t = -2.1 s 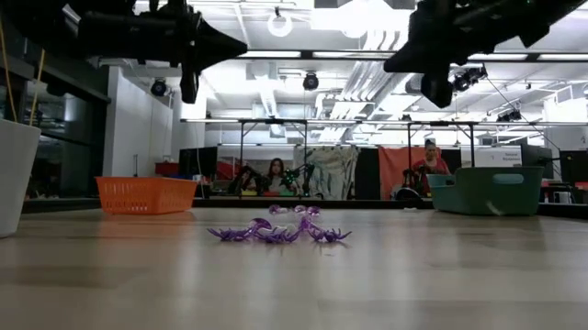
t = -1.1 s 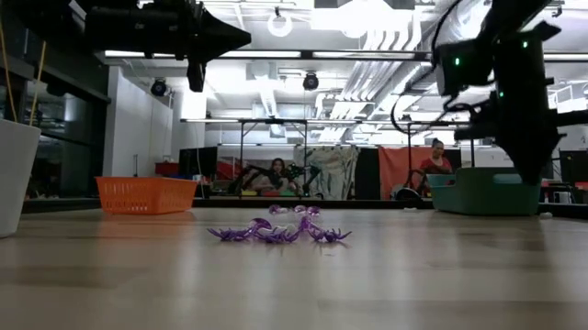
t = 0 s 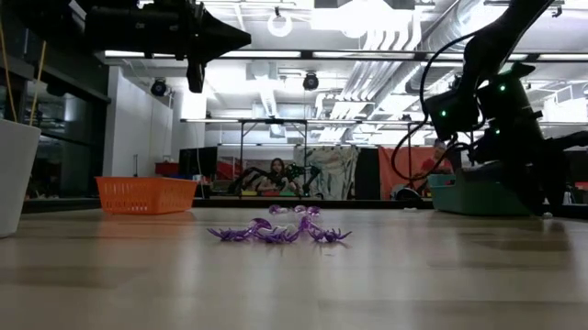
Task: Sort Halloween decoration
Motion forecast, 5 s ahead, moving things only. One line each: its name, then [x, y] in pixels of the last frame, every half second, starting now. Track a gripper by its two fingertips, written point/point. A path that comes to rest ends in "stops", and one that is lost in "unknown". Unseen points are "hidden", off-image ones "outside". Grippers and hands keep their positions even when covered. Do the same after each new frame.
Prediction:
green plastic basket: [485, 191] [479, 191] [468, 191] [460, 191] [458, 191] [458, 191] [458, 191] [458, 191] [436, 190] stops
small white decoration: [546, 215] [547, 215] [545, 215] [536, 215] [530, 215] [530, 215] [530, 215] [530, 215] [530, 215] [532, 215] [473, 190]
robot's right gripper: [544, 218]/[561, 211] [541, 221]/[553, 214] [537, 222]/[546, 216] [537, 222]/[546, 217] [492, 201]/[504, 200] [508, 180]/[530, 180] [524, 203]/[549, 203] [524, 209]/[549, 210] [525, 221]/[549, 222] [536, 221]/[538, 221] [530, 213]/[530, 213]

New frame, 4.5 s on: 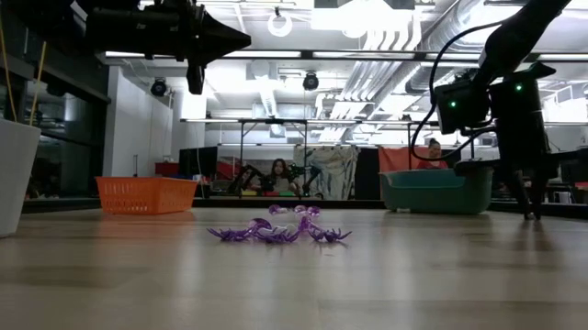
green plastic basket: [436, 191] [437, 191] [437, 191] [437, 191] [444, 191] [462, 191] [476, 191] [481, 191] stops
small white decoration: [532, 215] [473, 190] [413, 164] [371, 168] [376, 178] [398, 181] [404, 173] [364, 152] [291, 127] [235, 149] [169, 159]
robot's left gripper: [252, 41]/[252, 41] [252, 40]/[252, 40] [252, 38]/[252, 38] [252, 36]/[252, 36] [252, 37]/[252, 37] [252, 37]/[252, 37] [252, 37]/[252, 37] [249, 14]/[249, 14] outside outside outside
robot's right gripper: [536, 221]/[538, 221] [530, 213]/[530, 213] [410, 161]/[410, 161] [368, 171]/[368, 171] [379, 180]/[379, 180] [399, 180]/[399, 180] [413, 180]/[413, 180] [368, 159]/[368, 159] [289, 128]/[289, 128] [233, 150]/[233, 150] [168, 159]/[168, 159]

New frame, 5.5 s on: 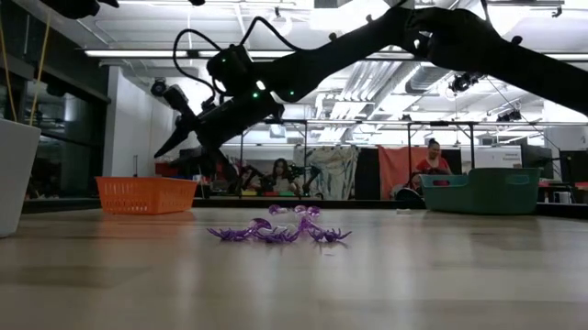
small white decoration: [403, 211] [403, 211] [403, 211] [403, 211] [403, 211] [403, 211] [403, 211] [396, 197] [361, 163] [258, 116] [191, 110]
robot's left gripper: outside outside outside outside [269, 25]/[269, 25] [269, 32]/[269, 32] [269, 33]/[269, 33] [270, 31]/[270, 31] outside outside outside
robot's right gripper: [157, 156]/[165, 165] [190, 133]/[205, 152] [296, 134]/[309, 142] [356, 132]/[371, 147] [384, 163]/[394, 164] [400, 202]/[408, 199] [401, 216]/[406, 212] [406, 214]/[406, 214] [360, 167]/[360, 167] [240, 99]/[240, 99] [188, 104]/[188, 104]

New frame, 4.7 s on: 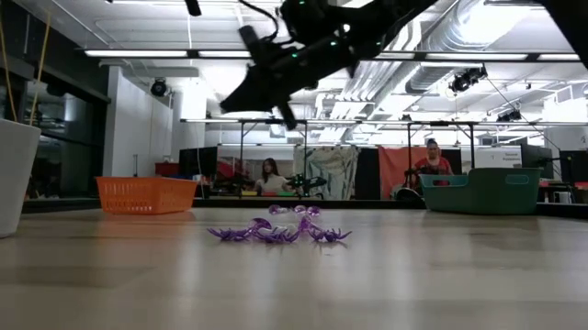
small white decoration: [223, 107] [169, 112] [155, 132] hidden hidden hidden hidden hidden hidden hidden hidden
robot's left gripper: outside outside outside outside outside outside [267, 29]/[268, 24] [258, 109]/[261, 94] [283, 163]/[299, 147] [270, 188]/[292, 181] [285, 209]/[311, 204]
robot's right gripper: [222, 108]/[222, 108] [168, 110]/[168, 110] [156, 130]/[156, 130] [152, 125]/[166, 137] [251, 131]/[261, 137] [338, 141]/[343, 149] [417, 129]/[429, 143] [425, 140]/[434, 150] [434, 149]/[441, 153] [435, 148]/[454, 159] [447, 165]/[466, 173]

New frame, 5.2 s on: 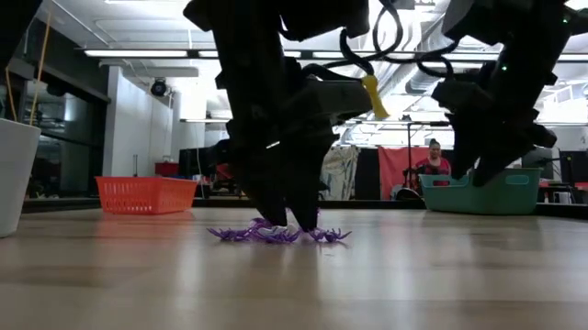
small white decoration: [280, 229] [282, 229] [287, 176] [291, 122] hidden hidden hidden hidden [248, 7] [203, 82] hidden
robot's left gripper: [281, 227]/[306, 227] [280, 231]/[290, 232] [281, 228]/[282, 228] [300, 121]/[301, 120] [311, 4]/[311, 3] outside outside outside outside [210, 94]/[210, 93] [156, 171]/[157, 171]
robot's right gripper: [454, 181]/[473, 187] [462, 197]/[481, 201] [463, 197]/[481, 201] [454, 193]/[470, 198] [393, 84]/[398, 112] outside outside/[324, 8] outside/[320, 16] outside/[321, 18] [319, 4]/[325, 32] [320, 11]/[327, 38]

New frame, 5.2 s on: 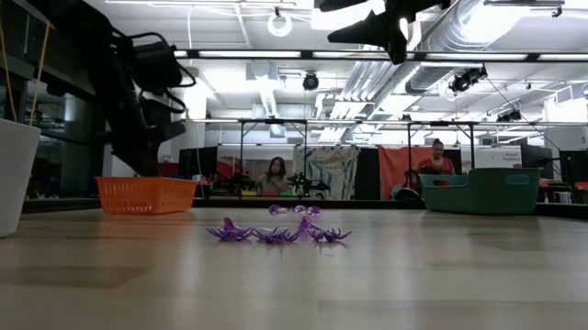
robot's left gripper: [152, 179]/[154, 178] [163, 160]/[174, 158] [244, 12]/outside [280, 2]/outside [293, 17]/[295, 1] [276, 151]/[285, 145] [271, 195]/[282, 191] [279, 204]/[290, 198] [284, 202]/[295, 196] [285, 202]/[296, 197] [283, 212]/[294, 207]
robot's right gripper: [320, 12]/[327, 38] [320, 15]/[328, 41] [318, 26]/[327, 50] [313, 8]/[320, 31] outside/[317, 21] [312, 0]/[318, 28] [315, 12]/[322, 41] stops

